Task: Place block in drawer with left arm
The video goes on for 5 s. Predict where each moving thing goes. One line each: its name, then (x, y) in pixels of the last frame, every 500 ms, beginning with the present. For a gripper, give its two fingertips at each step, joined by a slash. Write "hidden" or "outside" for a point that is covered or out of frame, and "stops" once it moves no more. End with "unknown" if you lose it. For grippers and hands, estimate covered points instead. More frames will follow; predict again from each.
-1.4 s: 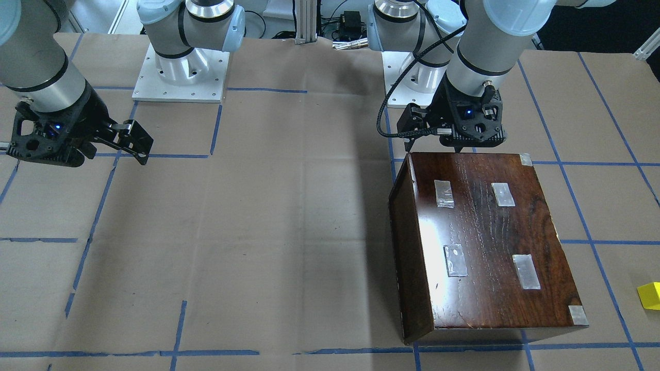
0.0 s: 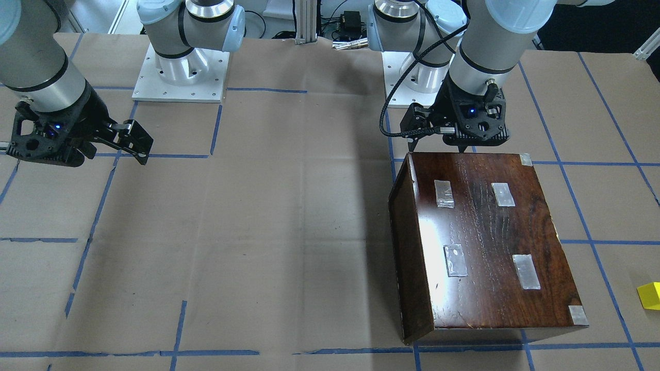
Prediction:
robot's left gripper: (457, 149)/(412, 148) (460, 151)/(415, 150) (499, 158)/(455, 159) (575, 179)/(533, 176) (600, 215)/(565, 209) (590, 233)/(562, 227) (580, 242)/(553, 236) (580, 249)/(553, 244) (575, 253)/(548, 247) stops

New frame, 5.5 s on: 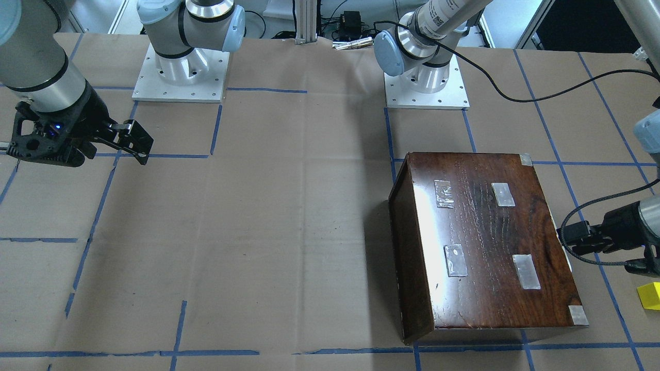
light wooden drawer: hidden hidden hidden (529, 245) (541, 246) (553, 247) (562, 249) (567, 250) stops
robot's left gripper: (572, 252)/(545, 246) (583, 249)/(554, 244) (597, 246)/(567, 242) (611, 242)/(581, 239) (625, 243)/(595, 239) (638, 241)/(607, 237) (649, 246)/(618, 241) (659, 247)/(627, 242) outside/(652, 251) outside outside

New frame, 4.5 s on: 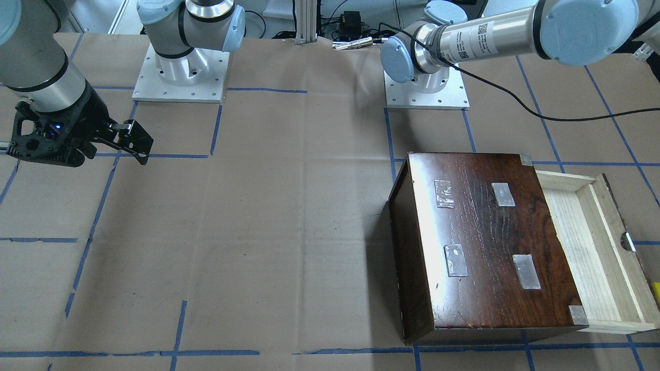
yellow block: (652, 296) (652, 296) (652, 296) (652, 296) (652, 296) hidden hidden (608, 226) (586, 233) (580, 237) (578, 238)
robot's left gripper: outside outside outside/(644, 299) outside/(640, 301) outside/(648, 299) outside outside/(655, 219) (613, 238)/(589, 235) (591, 244)/(568, 242) (586, 246)/(564, 244) (586, 246)/(563, 244)

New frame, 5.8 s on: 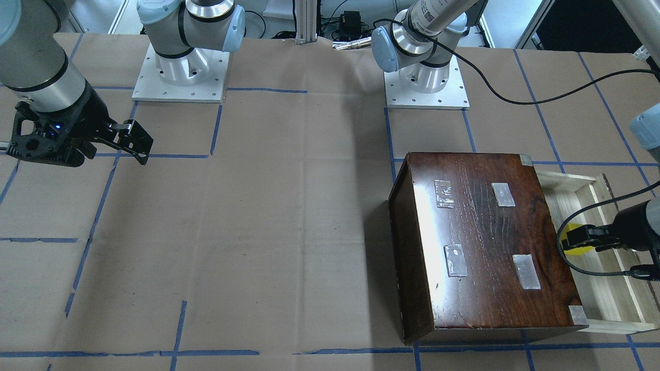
robot's left gripper: (593, 246)/(565, 245) (622, 230)/(580, 230) (563, 189)/(515, 191) (487, 162)/(439, 161) (476, 161)/(428, 160) (459, 167)/(411, 165) (456, 169)/(408, 168) stops

